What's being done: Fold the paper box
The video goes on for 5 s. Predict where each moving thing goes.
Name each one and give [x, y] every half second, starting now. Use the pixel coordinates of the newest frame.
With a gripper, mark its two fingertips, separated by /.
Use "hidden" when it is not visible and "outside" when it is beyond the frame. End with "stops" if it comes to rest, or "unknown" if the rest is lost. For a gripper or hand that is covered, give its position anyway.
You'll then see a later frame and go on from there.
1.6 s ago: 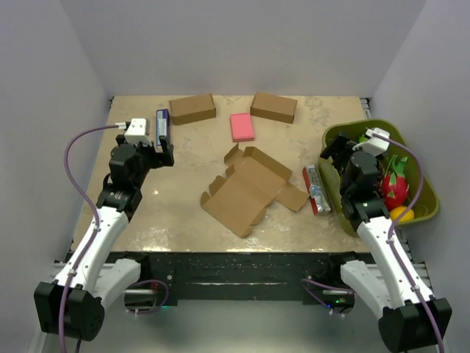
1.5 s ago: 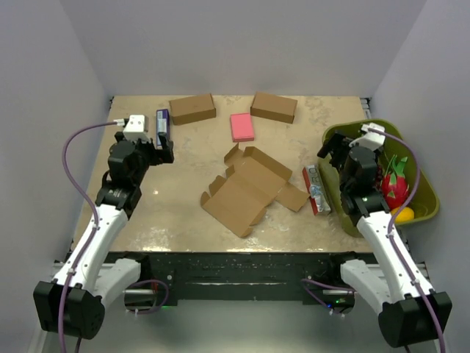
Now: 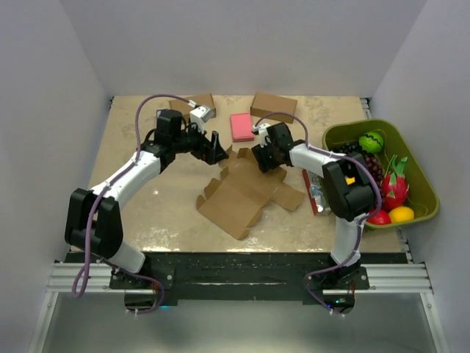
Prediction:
unfolded brown cardboard box: [246, 190] [244, 188] [241, 185] [239, 187] [239, 190] [244, 189] [253, 186] [254, 185] [257, 188] [259, 189] [265, 191]
robot's left gripper: [212, 145]/[228, 155] [196, 138]/[214, 148] [185, 120]/[202, 136] [203, 133]/[220, 150] [205, 138]/[218, 150] [213, 147]/[213, 147] [213, 147]/[213, 147] [220, 149]/[220, 149] [224, 153]/[224, 153] [225, 155]/[225, 155] [226, 156]/[226, 156]
robot's right gripper: [260, 168]/[271, 162] [267, 156]/[267, 156] [265, 157]/[265, 156] [260, 163]/[260, 163] [259, 166]/[259, 165] [259, 166]/[260, 165] [261, 145]/[285, 142] [273, 150]/[279, 166] [281, 155]/[276, 174] [292, 148]/[281, 167] [289, 156]/[284, 168]

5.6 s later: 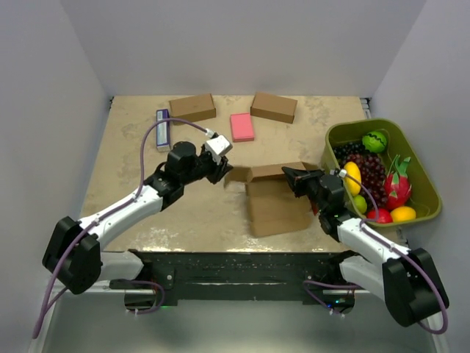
robot's left gripper: [227, 160]/[232, 166] [219, 156]/[236, 164] [245, 173]/[259, 174] [251, 180]/[263, 180] [254, 182]/[265, 181] [259, 181]/[266, 179] [260, 179]/[270, 177] [252, 185]/[264, 187] [241, 193]/[252, 197] [247, 189]/[253, 191] [252, 187]/[256, 189]

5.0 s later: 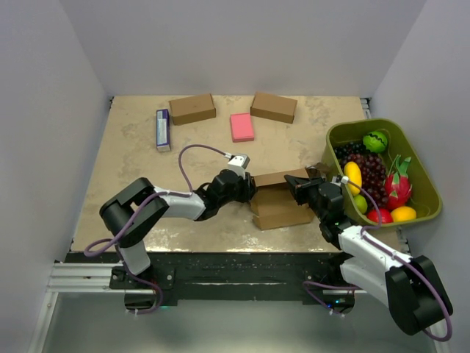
robot's left gripper: [252, 187]/[256, 189] [245, 186]/[250, 187] [239, 188]/[244, 189] [243, 189]/[246, 190] [251, 187]/[253, 187] [255, 187]/[258, 187] [256, 186]/[261, 187] [221, 175]/[236, 180] [219, 170]/[235, 174] [235, 174]/[248, 181] [243, 185]/[255, 196]

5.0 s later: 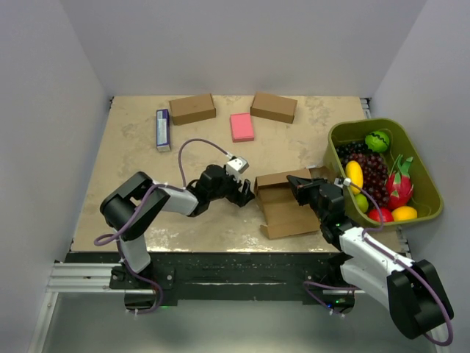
robot's left gripper: [242, 185]/[255, 195] [247, 188]/[258, 201] [250, 186]/[260, 200] [250, 184]/[262, 201] [249, 184]/[261, 200] [248, 183]/[261, 199] [250, 181]/[263, 199] [250, 180]/[265, 197] [246, 176]/[262, 191] [248, 175]/[264, 190] [251, 177]/[265, 194]

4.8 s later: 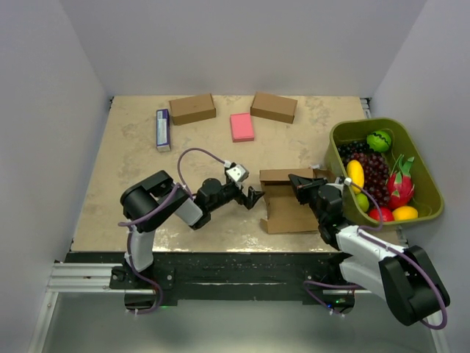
robot's left gripper: [249, 175]/[264, 192] [251, 179]/[265, 196] [259, 172]/[272, 189] [259, 171]/[270, 183] [253, 169]/[264, 178] [251, 171]/[264, 181] [249, 174]/[263, 185] [255, 172]/[265, 180] [256, 174]/[261, 176] stops

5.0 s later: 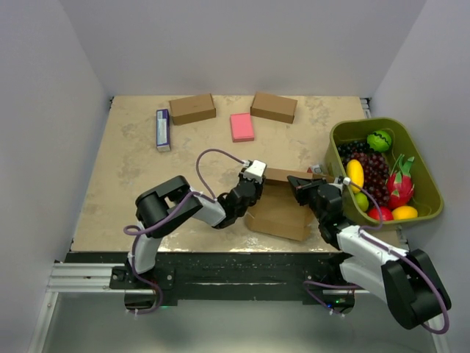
unfolded brown cardboard box: [284, 202] [284, 204] [275, 205] [248, 204] [239, 206] stops
robot's left gripper: [253, 174]/[261, 177] [240, 182]/[260, 194] [206, 161]/[227, 167] [181, 144]/[202, 147] [176, 149]/[198, 153] [180, 163]/[200, 167] [193, 180]/[209, 183] [198, 184]/[211, 185] [202, 185]/[211, 186] stops
robot's right gripper: [289, 178]/[289, 178] [289, 178]/[289, 179] [279, 180]/[279, 180] [245, 179]/[245, 179] [240, 172]/[246, 186] [274, 176]/[289, 187] [253, 174]/[271, 179] [248, 173]/[261, 177] [248, 176]/[258, 179] [247, 179]/[256, 183] [247, 183]/[251, 187]

